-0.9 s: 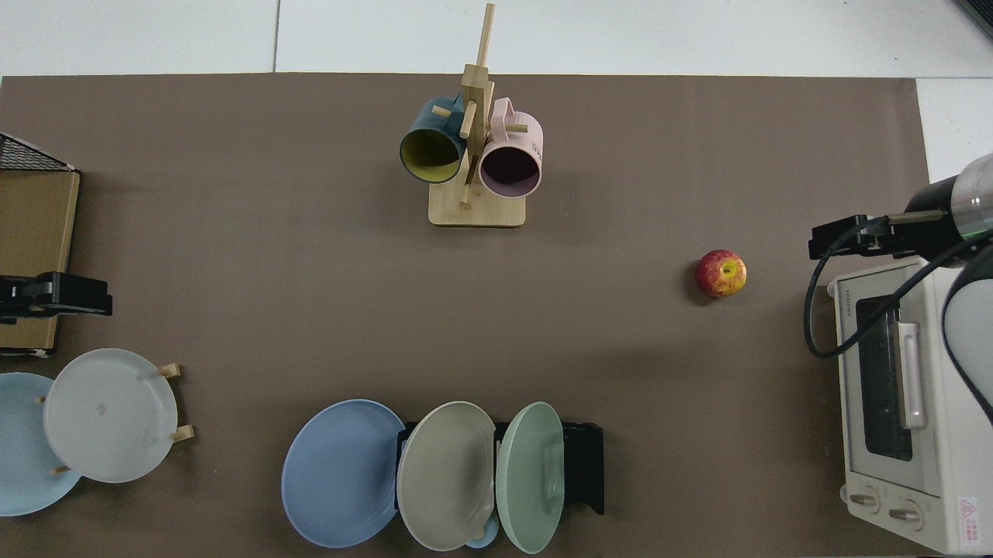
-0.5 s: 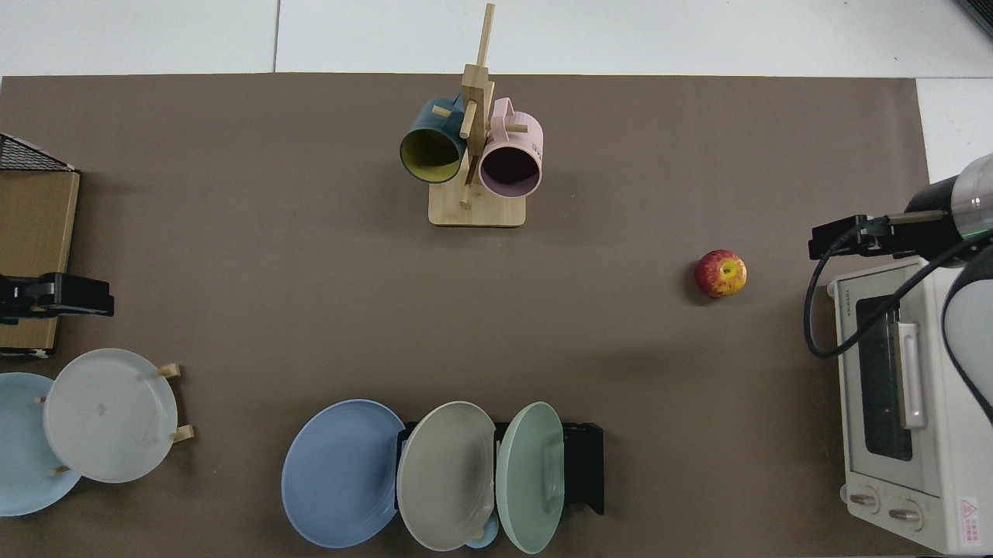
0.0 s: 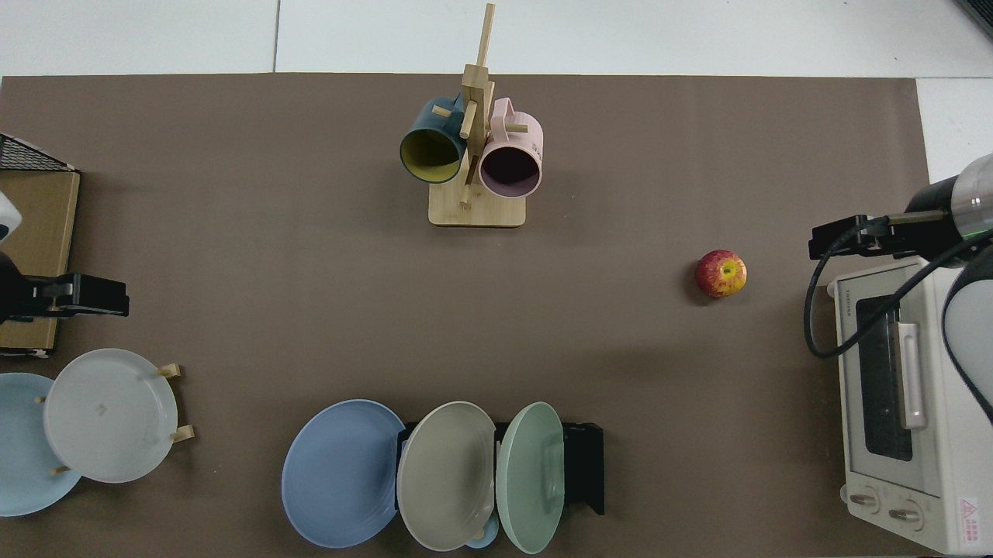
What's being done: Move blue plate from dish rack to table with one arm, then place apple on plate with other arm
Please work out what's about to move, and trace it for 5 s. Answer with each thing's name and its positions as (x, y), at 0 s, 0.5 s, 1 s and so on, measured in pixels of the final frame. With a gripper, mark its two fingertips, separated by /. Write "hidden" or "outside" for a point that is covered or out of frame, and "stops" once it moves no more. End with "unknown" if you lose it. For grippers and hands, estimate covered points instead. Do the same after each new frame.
blue plate: (343, 473) (343, 473) (343, 473) (343, 473) (343, 473) (343, 473) (343, 473) (342, 472) (335, 469) (319, 425) (340, 334)
red apple: (720, 274) (720, 274) (720, 274) (720, 274) (720, 274) (720, 274) (721, 274) (729, 269) (766, 256) (783, 253) (787, 254)
left gripper: (129, 307)/(126, 290) (123, 310)/(119, 293) (232, 359)/(230, 345) (309, 417)/(307, 403) (310, 470)/(310, 455) (310, 478)/(310, 462) (307, 485)/(307, 470) (305, 482)/(305, 472) (298, 480)/(298, 470) (284, 434)/(284, 425) (317, 331)/(317, 319)
right gripper: (811, 233)/(810, 251) (811, 233)/(810, 251) (807, 239)/(805, 259) (787, 245)/(787, 264) (730, 257)/(730, 277) (717, 256)/(717, 281) (717, 252)/(717, 294) (726, 249)/(726, 291) (760, 236)/(760, 278) (777, 233)/(777, 275) (780, 234)/(780, 276)

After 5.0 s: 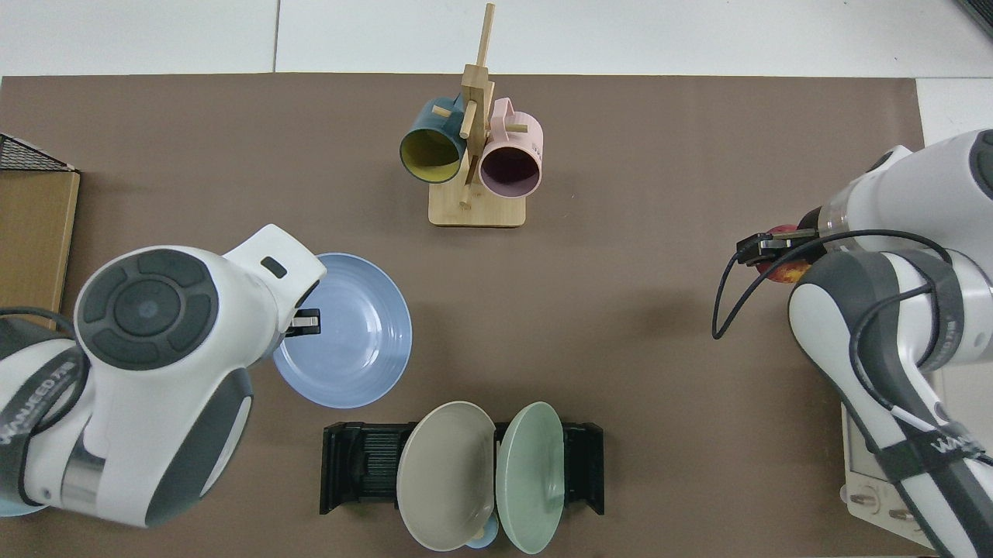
blue plate: (341, 330) (420, 309) (478, 336) (483, 341) stops
red apple: (787, 254) (785, 256) (785, 257) (780, 261) (739, 264) (678, 272) hidden hidden hidden (487, 338) (487, 338)
left gripper: (320, 327)/(320, 315) (384, 308)/(382, 295) (448, 333)/(446, 321) (455, 339)/(454, 328) (460, 340)/(459, 327) (433, 336)/(431, 321) (393, 323)/(390, 304) (355, 313)/(352, 293) (268, 304)/(267, 283) (155, 313)/(155, 292) (118, 322)/(118, 302)
right gripper: (780, 234)/(780, 276) (779, 236)/(779, 277) (779, 237)/(779, 279) (774, 240)/(774, 283) (735, 243)/(735, 286) (676, 251)/(676, 293) (575, 282)/(575, 324) (506, 308)/(506, 350) (489, 314)/(489, 360) (494, 287)/(494, 331) (614, 231)/(614, 258)

